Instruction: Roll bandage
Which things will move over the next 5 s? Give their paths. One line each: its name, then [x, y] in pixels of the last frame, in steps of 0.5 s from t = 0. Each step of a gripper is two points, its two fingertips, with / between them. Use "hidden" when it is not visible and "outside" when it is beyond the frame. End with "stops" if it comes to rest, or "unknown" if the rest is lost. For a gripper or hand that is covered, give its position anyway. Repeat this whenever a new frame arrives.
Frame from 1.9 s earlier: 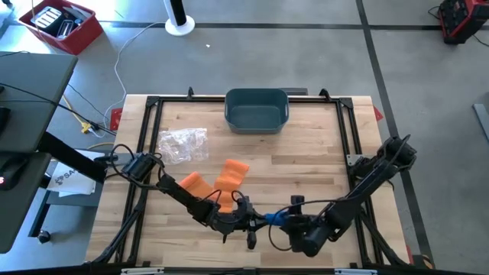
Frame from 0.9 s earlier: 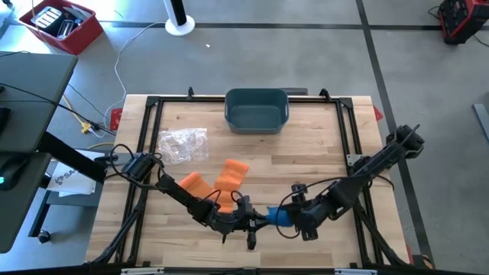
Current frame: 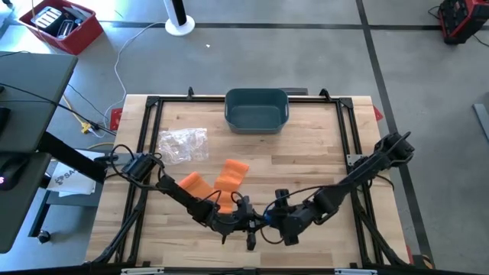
blue bandage roll: [278, 219] [278, 219] [277, 219] [277, 218] [276, 222] [277, 220] [277, 220] [276, 225] [277, 231] stops
robot's left gripper: [272, 222]/[272, 222] [271, 224]/[272, 224] [270, 225]/[270, 225] [270, 222]/[270, 222] [271, 222]/[271, 222] [271, 222]/[271, 223] [271, 222]/[271, 223] [269, 229]/[269, 230] [271, 234]/[271, 234] [270, 239]/[270, 240] [270, 239]/[270, 240]
robot's right gripper: [271, 225]/[269, 214] [280, 228]/[278, 216] [301, 223]/[300, 212] [287, 233]/[287, 221] [280, 229]/[279, 218] [294, 227]/[294, 216] [294, 236]/[293, 224] [265, 218]/[265, 217] [274, 225]/[274, 225] [293, 226]/[293, 225] [304, 240]/[304, 236]

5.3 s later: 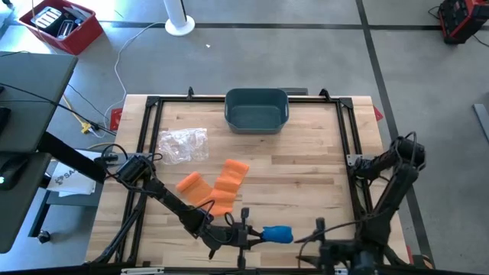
blue bandage roll: [277, 235] [277, 234] [280, 234] [287, 233] [283, 229] [275, 214] [278, 211] [287, 209] [287, 205] stops
robot's left gripper: [270, 238]/[270, 239] [270, 237]/[270, 237] [268, 234]/[268, 238] [261, 226]/[261, 234] [265, 233]/[265, 240] [264, 229]/[264, 236] [262, 221]/[263, 228] [261, 216]/[263, 222] [262, 215]/[263, 221] [224, 191]/[228, 196] [201, 148]/[205, 151]
robot's right gripper: [296, 256]/[294, 243] [278, 246]/[276, 230] [278, 237]/[277, 234] [288, 229]/[288, 227] [280, 235]/[280, 233] [276, 221]/[275, 213] [281, 211]/[281, 200] [288, 219]/[288, 208] [288, 215]/[289, 204] [281, 222]/[281, 210] [280, 223]/[280, 211]

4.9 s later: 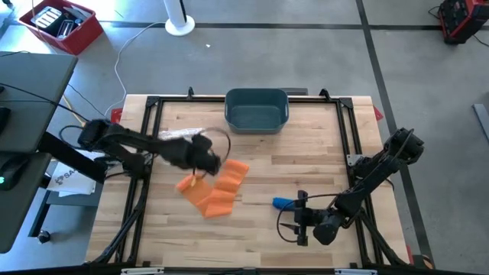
clear plastic bag: [188, 145] [188, 145] [189, 145] [201, 148] [239, 175] [246, 225] [243, 240] [239, 246] [241, 240] [256, 213] [261, 198]
robot's left gripper: [202, 152]/[207, 155] [200, 149]/[204, 153] [181, 140]/[186, 144] [188, 150]/[189, 151] [225, 170]/[225, 170] [246, 226]/[246, 226] [241, 240]/[241, 240] [239, 243]/[239, 243] [243, 239]/[243, 239] [238, 207]/[238, 209] [242, 198]/[243, 202]
robot's right gripper: [279, 223]/[280, 211] [279, 222]/[280, 210] [279, 221]/[280, 210] [279, 222]/[280, 210] [285, 225]/[286, 213] [292, 242]/[290, 229] [285, 245]/[283, 229] [269, 227]/[264, 214] [259, 238]/[254, 225] [262, 221]/[262, 221] [269, 192]/[269, 192]

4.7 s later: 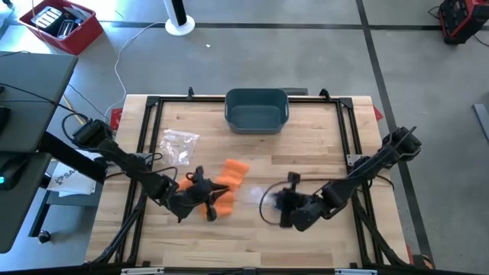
clear plastic bag: [265, 196] [259, 199] [263, 204] [266, 209] [272, 219] stops
robot's left gripper: [229, 188]/[230, 189] [249, 199]/[251, 207] [257, 206]/[257, 208] [255, 210]/[256, 210] [260, 218]/[260, 218] [261, 220]/[261, 220] stops
robot's right gripper: [270, 196]/[270, 196] [269, 195]/[269, 195] [269, 200]/[269, 200] [278, 203]/[278, 195] [274, 239]/[273, 230] [261, 224]/[261, 223] [257, 223]/[257, 223] [261, 218]/[261, 217] [258, 219]/[258, 219] [266, 227]/[266, 227] [263, 222]/[263, 221]

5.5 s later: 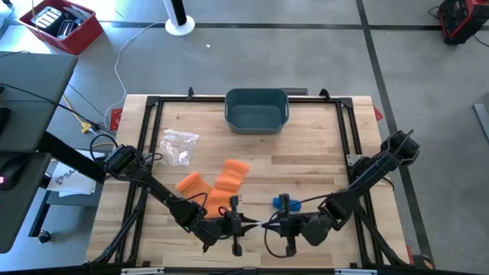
clear plastic bag: [272, 223] [272, 222] [272, 223] [273, 222] [273, 222] [270, 210] [274, 206] [277, 207] [269, 197] stops
robot's left gripper: [261, 222]/[261, 222] [261, 222]/[261, 222] [261, 222]/[261, 222] [261, 222]/[261, 222] [261, 224]/[261, 224] [249, 208]/[251, 213] [262, 195]/[264, 201] [271, 203]/[272, 210] [271, 205]/[271, 212] [262, 199]/[264, 205] [263, 203]/[264, 209]
robot's right gripper: [262, 226]/[262, 226] [257, 225]/[257, 224] [270, 229]/[270, 228] [279, 220]/[279, 212] [277, 221]/[276, 214] [278, 206]/[278, 206] [276, 203]/[276, 203] [276, 204]/[276, 204] [273, 203]/[273, 203] [272, 200]/[272, 200] [268, 202]/[268, 202]

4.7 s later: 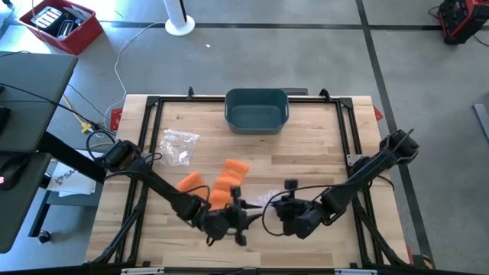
clear plastic bag: [272, 202] [267, 200] [265, 195] [261, 192] [256, 190] [256, 193] [257, 192] [256, 193] stops
robot's left gripper: [262, 205]/[263, 211] [263, 201]/[264, 207] [256, 199]/[257, 203] [253, 197]/[253, 197] [247, 194]/[247, 194] [247, 199]/[247, 199] [248, 198]/[248, 198] [247, 200]/[247, 200] stops
robot's right gripper: [271, 203]/[271, 203] [268, 204]/[268, 204] [270, 205]/[270, 205] [268, 206]/[269, 200] [290, 210]/[290, 200] [295, 213]/[295, 203] [288, 211]/[287, 201] [296, 213]/[295, 200] [302, 214]/[302, 201] [294, 212]/[294, 200] [290, 211]/[290, 209]

